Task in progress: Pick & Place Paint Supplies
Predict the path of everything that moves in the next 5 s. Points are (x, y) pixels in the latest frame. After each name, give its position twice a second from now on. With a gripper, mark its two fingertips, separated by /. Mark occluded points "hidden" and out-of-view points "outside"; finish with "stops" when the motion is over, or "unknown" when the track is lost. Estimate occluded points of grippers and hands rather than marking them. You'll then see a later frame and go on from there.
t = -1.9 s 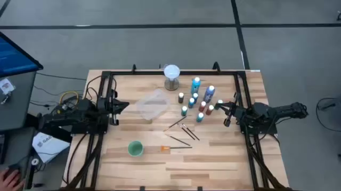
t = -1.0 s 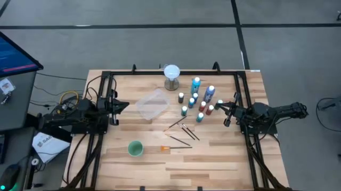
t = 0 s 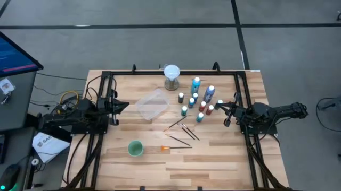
robot's left gripper: (129, 103)/(129, 103) (129, 103)/(129, 103) (125, 101)/(125, 101) (125, 100)/(125, 100) (124, 99)/(124, 99) (121, 97)/(121, 97) (119, 96)/(119, 96) (119, 95)/(119, 95) (118, 90)/(118, 90) (122, 88)/(122, 90) (125, 90)/(125, 92)
robot's right gripper: (216, 104)/(216, 104) (216, 104)/(216, 104) (216, 104)/(216, 104) (216, 104)/(216, 104) (220, 99)/(220, 99) (222, 97)/(222, 97) (226, 93)/(226, 93) (230, 78)/(234, 75) (217, 72)/(225, 67) (198, 72)/(205, 67) (193, 80)/(200, 76)

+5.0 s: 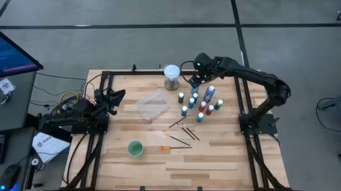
large turquoise paint bottle: (196, 86) (196, 86) (195, 86) (195, 85) (192, 79) (186, 77) (184, 77) (183, 76) (183, 77) (183, 77) (187, 68)
robot's right gripper: (193, 80)/(200, 76) (194, 82)/(201, 77) (194, 82)/(201, 77) (194, 83)/(199, 79) (197, 81)/(197, 81) (196, 80)/(198, 78) (187, 76)/(190, 69) (188, 83)/(190, 76) (188, 82)/(190, 75) (191, 85)/(192, 81) (193, 79)/(195, 75)

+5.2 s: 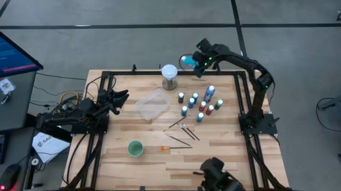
large turquoise paint bottle: (190, 62) (192, 49) (181, 60) (173, 71) (169, 78) stops
robot's left gripper: (128, 91)/(129, 94) (126, 89)/(126, 92) (131, 88)/(131, 92) (150, 79)/(151, 88) (150, 72)/(150, 81) (155, 70)/(155, 80) (157, 69)/(156, 80) (163, 70)/(161, 80) (163, 70)/(162, 79) (162, 71)/(161, 76) (162, 73)/(161, 76)
robot's right gripper: (195, 71)/(197, 68) (192, 60)/(194, 56) (182, 68)/(183, 64) (174, 81)/(174, 75) (171, 87)/(170, 81) (171, 89)/(169, 83) stops

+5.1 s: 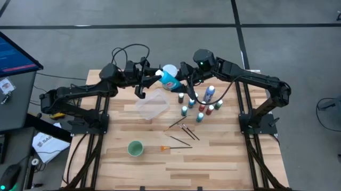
large turquoise paint bottle: (169, 81) (168, 81) (165, 82) (156, 89) (149, 96) (145, 101) stops
robot's left gripper: (162, 73)/(162, 76) (162, 70)/(162, 73) (155, 74)/(156, 76) (152, 82)/(153, 85) (148, 91)/(149, 93) (144, 94)/(145, 97) (143, 95)/(144, 97) (143, 95)/(144, 97) (143, 95)/(145, 98) (143, 94)/(145, 98) (141, 90)/(144, 96)
robot's right gripper: (171, 91)/(170, 83) (179, 83)/(179, 75) (203, 74)/(204, 66) (206, 76)/(208, 68) (202, 78)/(204, 71) (202, 78)/(203, 70) (202, 78)/(203, 70) (202, 78)/(204, 70) (202, 78)/(204, 71) (202, 78)/(204, 71) (204, 76)/(207, 69)

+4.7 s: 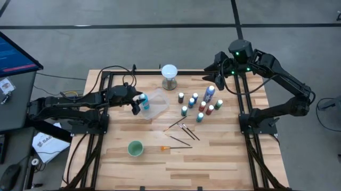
large dark blue paint bottle: (209, 94) (209, 94) (209, 94) (209, 94) (209, 94) (209, 94) (209, 94) (213, 79) (192, 74) (165, 85) (160, 91)
robot's left gripper: (142, 93)/(145, 99) (137, 86)/(141, 92) (127, 76)/(130, 82) (121, 74)/(124, 80) stops
robot's right gripper: (202, 78)/(204, 71) (206, 76)/(210, 68) (206, 85)/(211, 79) (208, 84)/(214, 79) (208, 90)/(214, 85) (208, 91)/(213, 87) (210, 91)/(213, 89) (215, 77)/(218, 75) (196, 70)/(199, 67) (166, 84)/(167, 81) (162, 90)/(164, 87)

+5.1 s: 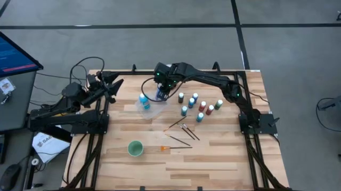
large dark blue paint bottle: (160, 92) (158, 93) (153, 94) stops
robot's left gripper: (120, 73)/(123, 79) (120, 73)/(123, 79) (120, 73)/(123, 79) (120, 73)/(123, 79) (125, 76)/(128, 82) (158, 80)/(161, 87) (177, 87)/(179, 94) (180, 90)/(182, 98) (181, 91)/(183, 98) (181, 93)/(182, 100) (182, 95)/(182, 97)
robot's right gripper: (162, 91)/(163, 88) (159, 91)/(161, 87) (156, 90)/(158, 84) (156, 80)/(159, 73) (180, 71)/(184, 64) (206, 72)/(211, 65) (220, 72)/(225, 66) (217, 74)/(222, 67) stops

